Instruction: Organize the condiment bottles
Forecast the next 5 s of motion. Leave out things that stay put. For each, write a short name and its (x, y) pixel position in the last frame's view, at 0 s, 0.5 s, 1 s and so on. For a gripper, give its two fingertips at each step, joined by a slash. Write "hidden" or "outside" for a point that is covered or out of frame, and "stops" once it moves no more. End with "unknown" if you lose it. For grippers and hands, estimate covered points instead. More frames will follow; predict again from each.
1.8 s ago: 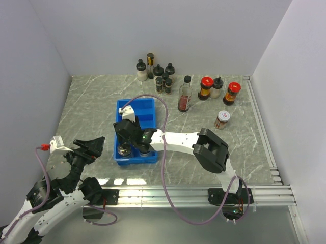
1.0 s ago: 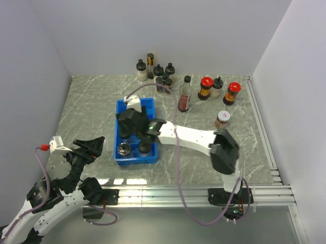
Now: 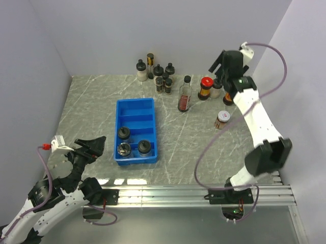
black-lidded jar of beige seasoning: (216, 88) (216, 88) (216, 88) (216, 88) (216, 88) (216, 88) (216, 90) (216, 94) (216, 98) (212, 103) (205, 110)
robot's right gripper: (215, 67)/(228, 76) (213, 71)/(225, 83) (212, 77)/(222, 89) (211, 77)/(219, 90) (213, 79)/(220, 92) (214, 81)/(221, 93) (215, 82)/(221, 92) (216, 85)/(222, 96) (216, 91)/(222, 101) (207, 93)/(215, 102) (199, 99)/(209, 106)

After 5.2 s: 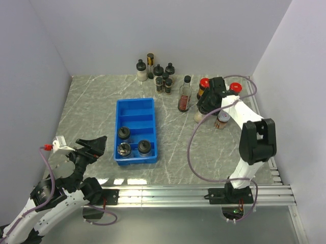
black-lidded jar of beige seasoning: (202, 113) (191, 119) (160, 115) (148, 123) (142, 132) (144, 133) stops
robot's left gripper: (95, 143)/(105, 136) (95, 143)/(105, 136) (95, 143)/(105, 136) (95, 143)/(104, 136) (95, 143)/(104, 136) (95, 143)/(104, 136) (94, 143)/(104, 136) (94, 143)/(104, 136) (96, 137)/(108, 131) (111, 128)/(125, 125) (128, 112)/(146, 113)
robot's right gripper: (199, 107)/(210, 113) (188, 115)/(200, 118) (157, 111)/(169, 109) (141, 123)/(153, 119) (137, 131)/(149, 127) (142, 132)/(153, 128) (140, 134)/(151, 130) (137, 132)/(152, 126) (144, 103)/(163, 100) (183, 109)/(201, 110) (188, 120)/(205, 122)

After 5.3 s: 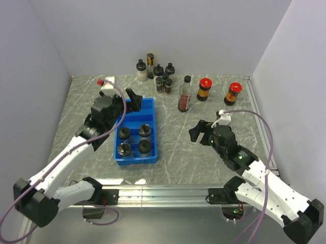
black-lidded jar of white seasoning: (142, 71) (142, 71) (142, 71) (142, 71) (142, 71) (140, 73) (136, 81) (131, 84) (126, 85) (129, 105) (128, 113)
robot's left gripper: (124, 97)/(141, 97) (125, 73)/(140, 74) (130, 76)/(143, 78) (132, 68)/(145, 71) (135, 66)/(147, 69) (137, 68)/(145, 70) (133, 79)/(141, 80) (127, 79)/(136, 80) (121, 74)/(132, 75) (121, 102)/(131, 102) (120, 109)/(130, 109)
robot's right gripper: (190, 130)/(205, 132) (185, 139)/(200, 139) (184, 145)/(199, 145) (182, 146)/(197, 146) (182, 146)/(197, 146) (182, 145)/(197, 145) (182, 143)/(197, 144) (183, 146)/(197, 146) (182, 146)/(196, 146) stops

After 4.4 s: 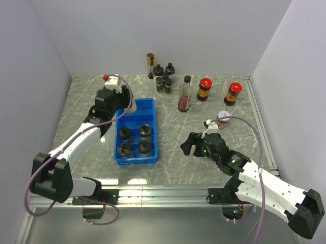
black-lidded jar of white seasoning: (129, 103) (128, 111) (127, 119) (127, 120) (127, 121) (127, 121) (127, 121) (127, 121) (127, 121) hidden hidden
robot's left gripper: (121, 95)/(131, 95) (120, 107)/(131, 107) (119, 113)/(129, 112) (120, 113)/(131, 113) (120, 115)/(131, 114) (120, 113)/(131, 113) (120, 112)/(131, 112) (121, 112)/(131, 111) (119, 116)/(130, 115) stops

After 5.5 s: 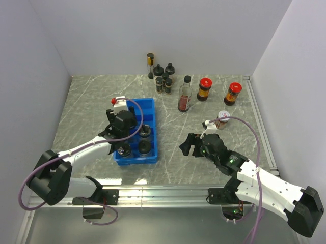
tall glass bottle with red label: (185, 95) (185, 95) (185, 95) (185, 95) (185, 95) (185, 95) (185, 95) (185, 95) (185, 95) (186, 97) (199, 110)
robot's left gripper: (117, 117)/(130, 114) (115, 109)/(131, 106) (115, 101)/(133, 99) (118, 110)/(135, 110) (121, 95)/(138, 95) (105, 88)/(124, 85) (110, 90)/(128, 87) (110, 87)/(128, 84) (111, 87)/(129, 84) (110, 87)/(128, 84) (110, 80)/(128, 77)
robot's right gripper: (180, 146)/(194, 146) (181, 146)/(195, 145) (188, 119)/(205, 120) (193, 105)/(211, 106) (186, 50)/(204, 51) (186, 66)/(203, 65) (179, 79)/(196, 76) (178, 80)/(193, 78) (180, 82)/(190, 81) (184, 82)/(190, 82) (199, 95)/(206, 95)

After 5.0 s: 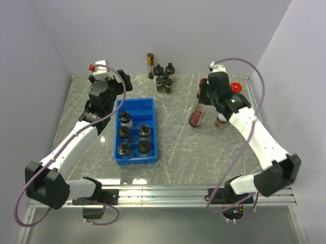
tall glass bottle with red label: (200, 110) (216, 127) (220, 130) (225, 130) (235, 129) (238, 119) (239, 108) (240, 106) stops
robot's left gripper: (110, 79)/(128, 76) (114, 75)/(132, 72) (115, 76)/(133, 72) (115, 76)/(133, 72) (116, 76)/(133, 72) (116, 76)/(133, 73) (116, 76)/(133, 73) (116, 76)/(133, 73) (117, 76)/(134, 72) (113, 73)/(131, 70) (108, 72)/(126, 69)
robot's right gripper: (201, 96)/(207, 96) (218, 112)/(225, 114) (223, 115)/(230, 117) (225, 115)/(232, 118) (241, 115)/(248, 119) (249, 105)/(254, 109) (248, 91)/(254, 95) (243, 85)/(257, 94) (247, 77)/(262, 89) (190, 65)/(206, 67) (173, 62)/(187, 61)

